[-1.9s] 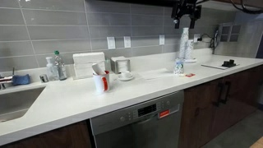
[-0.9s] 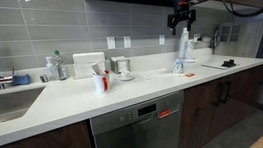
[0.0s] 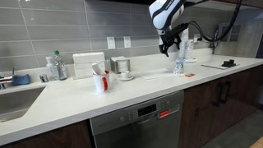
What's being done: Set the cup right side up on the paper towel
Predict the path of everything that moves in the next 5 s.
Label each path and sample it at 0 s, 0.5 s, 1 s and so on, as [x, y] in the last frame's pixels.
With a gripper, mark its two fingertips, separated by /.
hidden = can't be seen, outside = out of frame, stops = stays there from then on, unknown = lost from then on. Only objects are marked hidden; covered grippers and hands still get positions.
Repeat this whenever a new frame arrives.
white plastic lid: [180, 60] [180, 60] [180, 60] [180, 60] [180, 59] [179, 58] [175, 55] [172, 51] [170, 49] [160, 54] [152, 63]
gripper: [178, 49]/[168, 56] [176, 54]/[167, 60] [178, 56]/[170, 63] [178, 60]/[174, 62] [176, 59]/[176, 59] [178, 56]/[178, 56] [176, 45]/[175, 45] [171, 45]/[171, 45] [168, 46]/[168, 46] [159, 51]/[159, 51] [149, 61]/[149, 61]

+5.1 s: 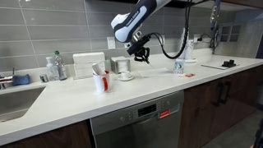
white plastic lid: [150, 65] [148, 70] [146, 75] stops
gripper: [149, 63]/[149, 63] [147, 68]/[147, 68] [145, 69]/[142, 72] [145, 58]/[137, 63] [163, 52]/[153, 57] [178, 45]/[167, 50] [179, 46]/[167, 50] [177, 49]/[166, 52] [180, 55]/[170, 56] [177, 60]/[169, 61] [177, 60]/[169, 61]

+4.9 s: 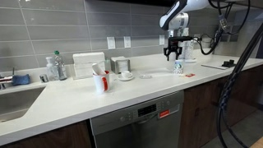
patterned paper cup: [179, 67] [177, 67] [177, 65] [177, 57] [172, 55] [168, 59] [165, 64] [164, 66] [164, 67] [161, 68] [160, 69]
gripper: [177, 60]/[169, 61] [174, 61]/[172, 61] [174, 60]/[174, 60] [172, 51]/[172, 51] [164, 51]/[164, 51] [161, 58]/[161, 58] [158, 62]/[158, 63] [159, 62]/[155, 66] [158, 61]/[150, 68] [158, 61]/[149, 66] [162, 59]/[153, 61]

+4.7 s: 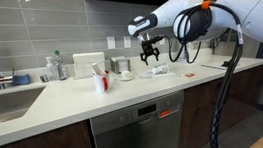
patterned paper cup: [160, 69] [160, 69] [160, 69] [160, 69] [160, 69] [160, 67] [162, 62] [165, 56] [165, 58] [166, 60] [164, 63]
white plastic lid: [145, 76] [145, 76] [145, 76] [145, 76] [145, 76] [147, 76] [154, 75] stops
white paper towel: [156, 74] [156, 74] [156, 74] [156, 74] [156, 74] [157, 73] [163, 72] stops
gripper: [158, 61]/[148, 65] [166, 57]/[156, 59] [169, 59]/[160, 59] [167, 65]/[159, 62] [164, 67]/[157, 63] [161, 65]/[159, 64] [161, 59]/[160, 59] [163, 53]/[162, 53] [161, 54]/[161, 54] [163, 59]/[162, 59] [161, 61]/[161, 62]

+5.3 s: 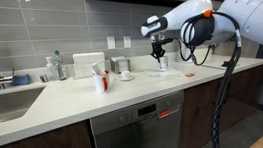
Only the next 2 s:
gripper: [160, 62]/[160, 63] [161, 63]/[159, 63] [165, 56]/[157, 57] [167, 46]/[158, 48] [168, 41]/[160, 43]

